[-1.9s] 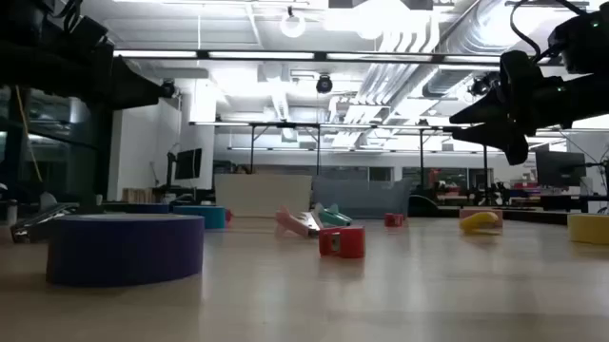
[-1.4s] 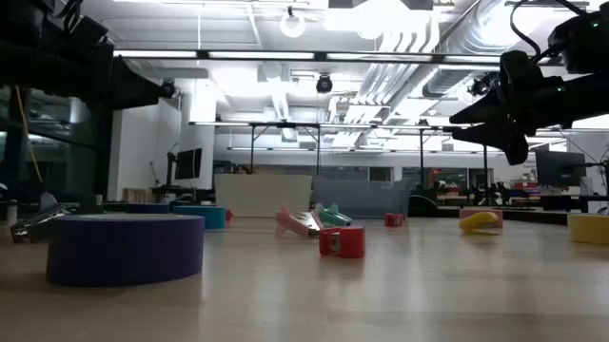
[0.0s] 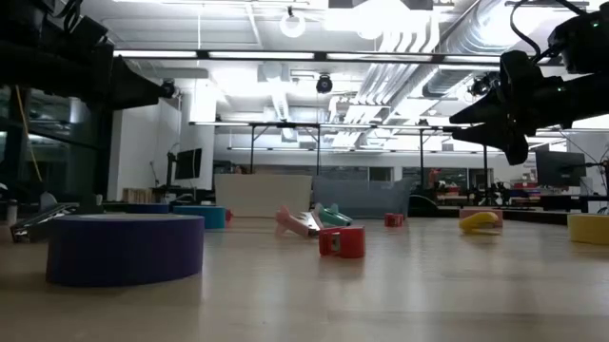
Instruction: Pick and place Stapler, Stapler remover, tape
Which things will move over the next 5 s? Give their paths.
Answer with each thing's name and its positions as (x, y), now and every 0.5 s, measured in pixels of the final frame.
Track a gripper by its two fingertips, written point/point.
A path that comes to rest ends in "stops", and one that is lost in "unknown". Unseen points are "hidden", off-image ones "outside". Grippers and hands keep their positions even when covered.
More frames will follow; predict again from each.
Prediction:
pink tape roll: (481, 218) (481, 218) (481, 218) (481, 218) (481, 218) (481, 218) (481, 218) (482, 218) (482, 218) (484, 218) (496, 206)
robot's right gripper: (449, 124)/(451, 138) (449, 124)/(451, 138) (449, 124)/(451, 137) (449, 123)/(451, 136) (452, 127)/(455, 140) (492, 166)/(506, 171) (499, 188)/(518, 191) (491, 203)/(510, 205) (489, 220)/(508, 221) (493, 225)/(508, 225) (507, 213)/(511, 213)

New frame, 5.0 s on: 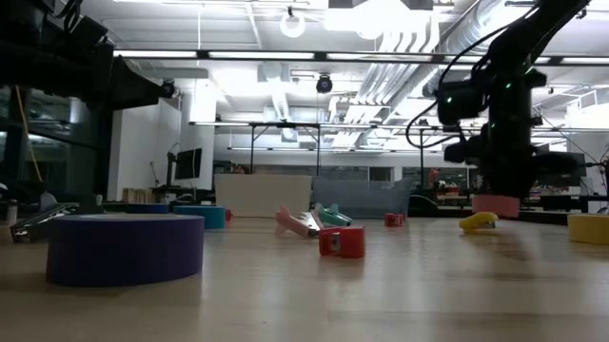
pink tape roll: (496, 206) (553, 153) hidden hidden hidden hidden hidden hidden hidden hidden hidden
robot's right gripper: (507, 213)/(511, 213) (565, 167)/(569, 168) outside outside outside outside outside outside outside outside outside

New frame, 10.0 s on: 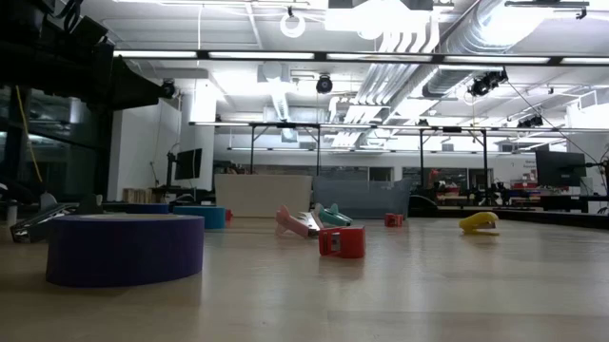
yellow stapler: (479, 223) (479, 223) (479, 223) (479, 223) (479, 223) (479, 223) (477, 219) (458, 193) (418, 164) (387, 148) (383, 161)
robot's right gripper: outside outside outside (529, 161)/(533, 168) (474, 212)/(486, 212) (487, 235)/(498, 233) (498, 234)/(504, 233) (476, 195)/(480, 195) (423, 164)/(427, 166) (389, 160)/(395, 161) (379, 181)/(384, 182)

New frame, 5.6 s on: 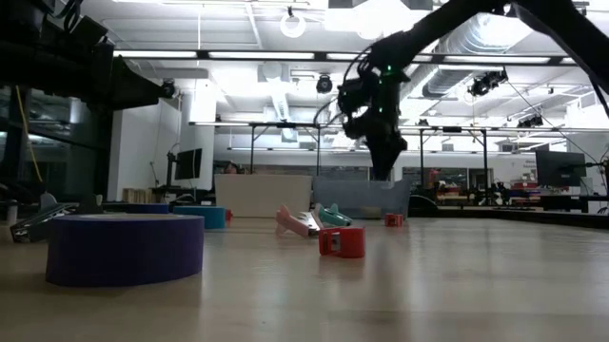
yellow stapler: (379, 178) (370, 212) stops
small red stapler: (394, 219) (394, 219) (394, 219) (394, 219) (394, 219) (394, 219) (394, 219) (383, 210) (373, 200) (364, 187) (361, 161)
robot's right gripper: (379, 176)/(383, 177) (383, 153)/(371, 158) (403, 191)/(387, 193) (398, 206)/(381, 205) (410, 214)/(381, 209) (410, 220)/(380, 216) (409, 222)/(381, 218) (407, 225)/(387, 223) (401, 226)/(392, 225) (366, 184)/(363, 183) (366, 166)/(370, 166)

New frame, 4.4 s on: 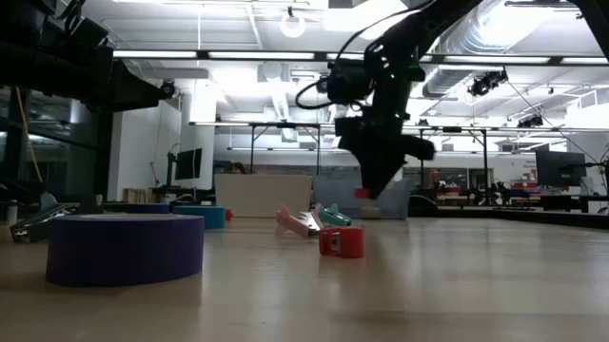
small red stapler: (364, 193) (361, 166) (365, 174) (368, 183) hidden hidden hidden hidden hidden hidden hidden
robot's right gripper: (371, 195)/(368, 194) (364, 164)/(367, 164) (369, 176)/(375, 177) (354, 178)/(366, 181) (337, 165)/(345, 171) (349, 172)/(354, 175) (360, 194)/(367, 195) (350, 215)/(358, 213) (334, 228)/(347, 225) (333, 226)/(340, 224) (335, 225)/(338, 223)

